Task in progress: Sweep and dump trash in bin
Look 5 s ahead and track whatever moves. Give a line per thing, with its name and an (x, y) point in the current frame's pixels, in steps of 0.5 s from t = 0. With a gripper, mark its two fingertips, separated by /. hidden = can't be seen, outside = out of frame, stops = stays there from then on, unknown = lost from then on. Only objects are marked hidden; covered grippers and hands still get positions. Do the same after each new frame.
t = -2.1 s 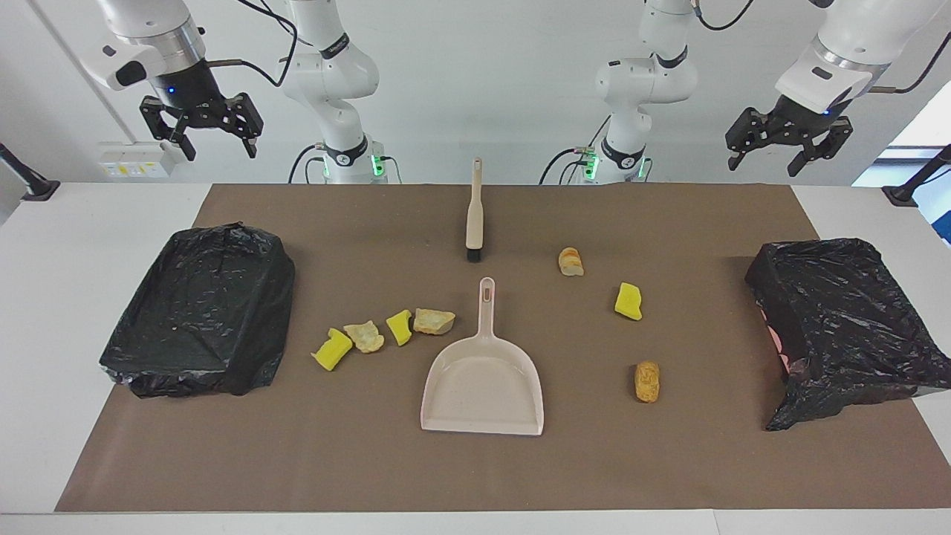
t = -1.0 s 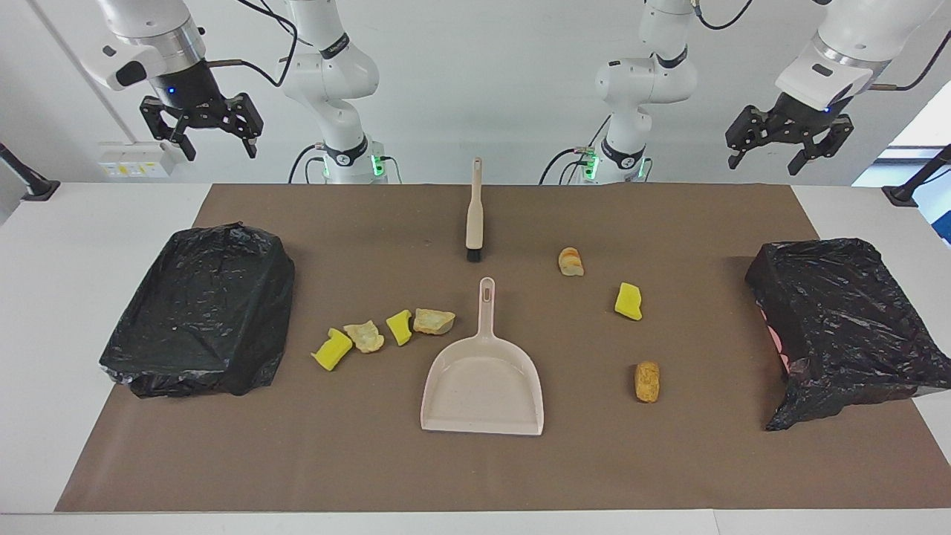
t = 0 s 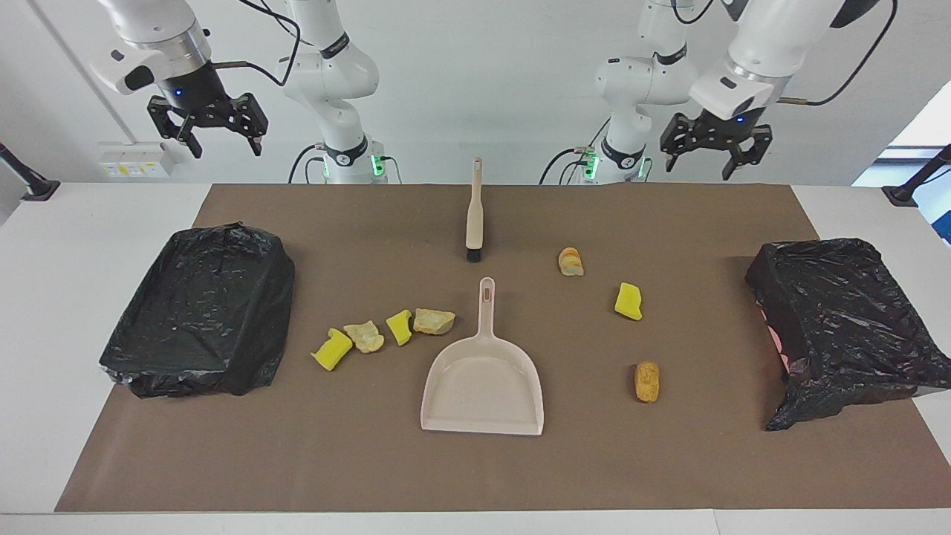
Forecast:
beige hand brush: (475, 215) (475, 215) (475, 215) (475, 215) (475, 215) (475, 215) (479, 215) (502, 218) (562, 233) (633, 277) (672, 302)
robot's left gripper: (671, 169)/(723, 176) (565, 171)/(610, 176) (508, 162)/(548, 165) (473, 166)/(510, 169) (460, 182)/(494, 185) (463, 183)/(493, 186) (472, 185)/(482, 186) (493, 181)/(503, 181) (544, 195)/(554, 193) (614, 240)/(625, 238) (662, 264)/(674, 263)
robot's right gripper: (202, 154)/(257, 153) (219, 184)/(270, 182) (270, 240)/(319, 239) (346, 279)/(391, 283) (381, 285)/(424, 291) (411, 288)/(452, 295) (437, 301)/(478, 310) (444, 305)/(485, 313) (450, 306)/(490, 313) (465, 299)/(506, 303) (467, 300)/(500, 303)

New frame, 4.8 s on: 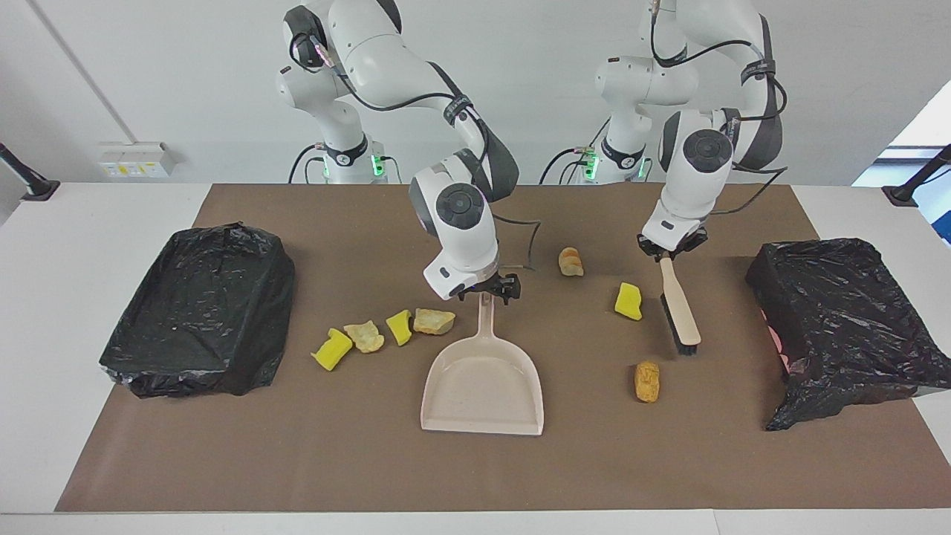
beige dustpan: (483, 373) (483, 371) (488, 364) (492, 355) (495, 308) (496, 284) (499, 276) (502, 268) (501, 263) stops
beige hand brush: (676, 302) (664, 301) (635, 288) (609, 278) (659, 318) (693, 374) (677, 373) (643, 338) (612, 303) (604, 280) (599, 273)
yellow sponge wedge: (629, 300) (627, 300) (604, 292) (582, 284) (582, 284) (582, 284) (582, 284) (582, 284) (581, 282) (576, 273) (574, 273)
orange-brown nugget: (646, 382) (646, 382) (646, 382) (646, 382) (646, 382) (646, 382) (641, 375) (616, 341) (586, 309) (576, 297) (575, 297)
robot's left gripper: (658, 260)/(669, 259) (649, 260)/(660, 260) (609, 243)/(619, 244) (610, 237)/(622, 239) (670, 275)/(682, 278) (711, 332)/(724, 337) (703, 337)/(714, 344) (672, 305)/(682, 312) (633, 267)/(642, 273) (616, 242)/(626, 247) (598, 230)/(608, 232)
robot's right gripper: (464, 298)/(504, 302) (474, 303)/(491, 304) (473, 305)/(487, 304) (437, 289)/(450, 282) (426, 270)/(434, 259) (427, 259)/(432, 248) (437, 247)/(443, 237) (437, 241)/(443, 231) stops

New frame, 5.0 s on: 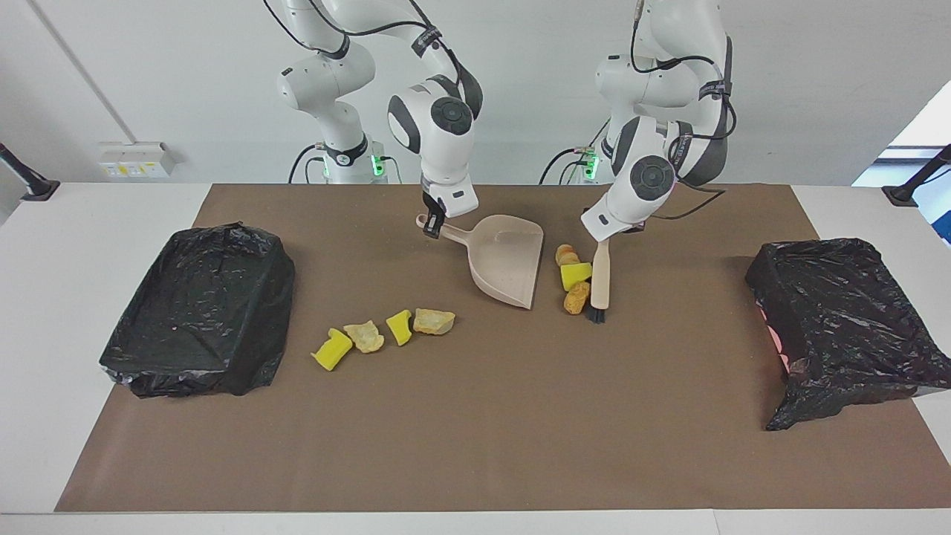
beige dustpan: (498, 259) (496, 259) (496, 259) (496, 260) (493, 265) (492, 268) (492, 269) (487, 271) (454, 276) (356, 278) (242, 276)
beige hand brush: (600, 273) (542, 248) (532, 238) (575, 258) (618, 302) (568, 276) (538, 255) (552, 240) (548, 223) (508, 204) (500, 202)
small golden bread piece: (566, 257) (551, 243) (551, 284) (557, 309) (555, 308) (534, 300) (510, 285) (493, 280) (460, 286) (359, 291) (250, 288)
yellow sponge wedge: (575, 273) (507, 245) (502, 251) (502, 252) (499, 259) (498, 262) (491, 258) (481, 257) (449, 259) (353, 259) (246, 255)
orange-brown nugget: (576, 297) (515, 286) (494, 278) (492, 279) (486, 286) (483, 288) (480, 289) (472, 291) (434, 296) (324, 299) (212, 296)
robot's left gripper: (599, 230)/(609, 232) (542, 207)/(551, 210) (529, 198)/(539, 200) (567, 217)/(577, 218) (611, 265)/(621, 267) (577, 242)/(587, 246) (551, 217)/(560, 221) (558, 198)/(568, 201) (546, 187)/(557, 187) (499, 171)/(508, 171) (485, 169)/(494, 168)
robot's right gripper: (434, 237)/(439, 227) (433, 237)/(438, 227) (433, 237)/(438, 227) (433, 237)/(438, 227) (432, 237)/(438, 227) (432, 236)/(439, 227) (432, 236)/(438, 227) (431, 237)/(438, 228) (393, 240)/(401, 230) (286, 232)/(298, 222) (165, 229)/(179, 218)

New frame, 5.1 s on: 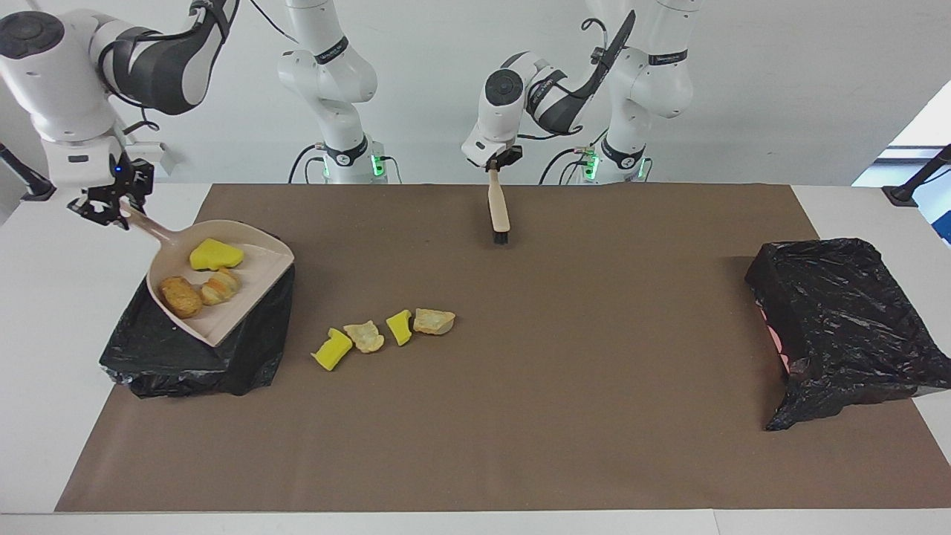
beige dustpan: (210, 275) (139, 291) (132, 288) (122, 287) (124, 281) (131, 275) (147, 263) (185, 251) (253, 271) (325, 292) (420, 325)
small golden bread piece: (218, 287) (155, 302) (182, 289) (198, 291) (198, 295) (196, 297) hidden hidden (196, 297) stops
yellow sponge wedge: (215, 254) (146, 270) (160, 266) (158, 266) (164, 264) (185, 264) (204, 264) (211, 259) stops
orange-brown nugget: (180, 296) (116, 312) (164, 306) (197, 322) (209, 339) stops
robot's left gripper: (486, 170)/(495, 169) (486, 173)/(496, 173) (484, 178)/(497, 178) (480, 191)/(515, 193) (508, 230)/(549, 234) (591, 236)/(640, 241) (683, 209)/(736, 214) (720, 172)/(774, 176) (727, 172)/(783, 178) stops
robot's right gripper: (126, 227)/(140, 216) (38, 246)/(53, 234) (24, 258)/(34, 245) (10, 264)/(16, 250) (20, 257)/(24, 242) (42, 239)/(48, 225) (54, 228)/(60, 214) (94, 186)/(105, 175) (173, 204)/(187, 195) (261, 216)/(277, 211) (381, 249)/(396, 245)

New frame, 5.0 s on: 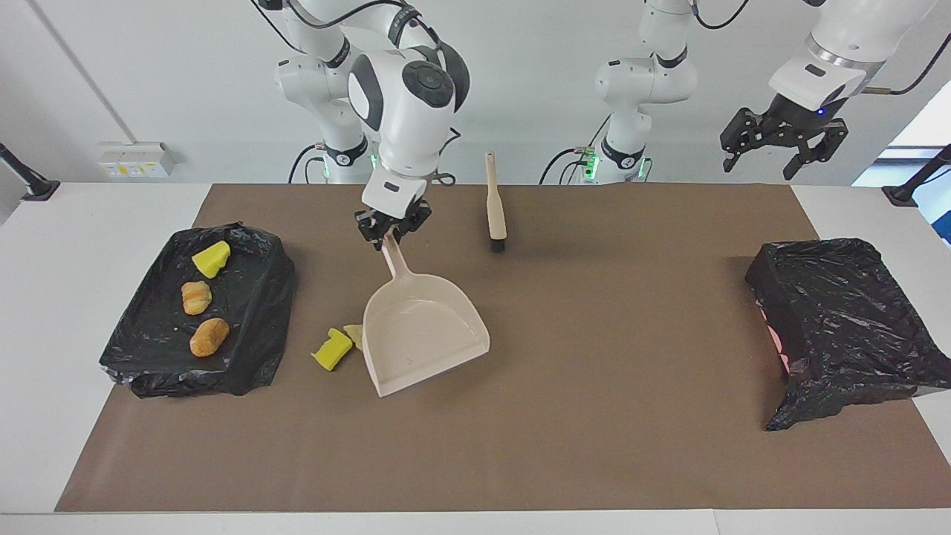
beige dustpan: (419, 324) (460, 352) (500, 377) (514, 380) stops
robot's left gripper: (731, 168)/(787, 175) (733, 169)/(789, 175) (734, 170)/(790, 176) (733, 170)/(790, 176) (733, 169)/(789, 175) (720, 193)/(776, 200) (646, 256)/(700, 265) (552, 274)/(603, 280) (505, 306)/(550, 311) (490, 314)/(532, 319) (492, 317)/(518, 320)
robot's right gripper: (379, 248)/(394, 245) (448, 272)/(463, 271) (489, 300)/(505, 300) (499, 307)/(514, 306) (486, 293)/(521, 291) (452, 227)/(496, 225) (478, 191)/(518, 187) (472, 172)/(508, 171) (476, 175)/(510, 174) (478, 170)/(508, 170) (490, 173)/(499, 173)

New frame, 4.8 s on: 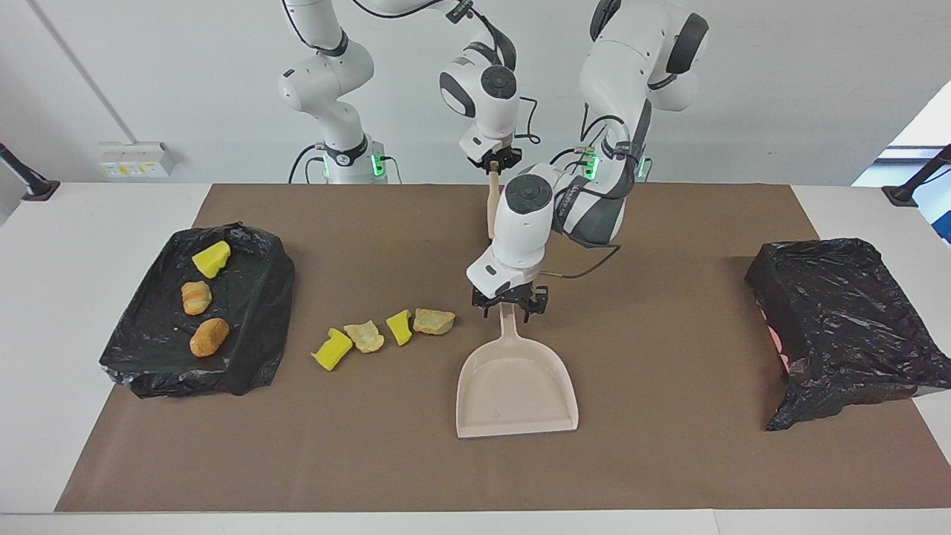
beige dustpan: (516, 376) (506, 381) (514, 371) (521, 356) (512, 333) (502, 311) (504, 306) (504, 305) (506, 300) stops
beige hand brush: (495, 207) (491, 205) (453, 200) (402, 236) (352, 278) (303, 320) (308, 329) (323, 327) (378, 306) (431, 282) (456, 266)
yellow sponge block: (331, 349) (331, 349) (331, 349) (331, 349) (331, 349) (331, 349) (330, 349) (336, 346) (391, 324) (443, 300) (481, 291)
pale bread scrap: (364, 336) (364, 336) (364, 336) (364, 336) (364, 336) (364, 336) (364, 336) (370, 333) (409, 309) (456, 290) (482, 279)
small yellow sponge piece: (400, 327) (400, 327) (400, 327) (400, 327) (400, 327) (400, 327) (400, 327) (403, 323) (426, 298) (464, 278) (488, 270)
pale bread chunk: (434, 321) (434, 321) (434, 321) (434, 321) (434, 321) (434, 321) (434, 321) (436, 319) (453, 308) (486, 295) (511, 290)
robot's left gripper: (486, 315)/(524, 319) (503, 322)/(518, 323) (536, 308)/(550, 314) (566, 307)/(576, 317) (561, 291)/(568, 303) (553, 280)/(558, 291) (554, 276)/(560, 287) (555, 272)/(561, 285) stops
robot's right gripper: (488, 172)/(500, 172) (489, 171)/(498, 171) (456, 159)/(466, 160) (395, 191)/(405, 191) (335, 240)/(347, 240) (292, 270)/(304, 270) (294, 281)/(306, 281) (315, 277)/(326, 277) (370, 258)/(381, 257) (421, 238)/(431, 236) (455, 219)/(464, 217)

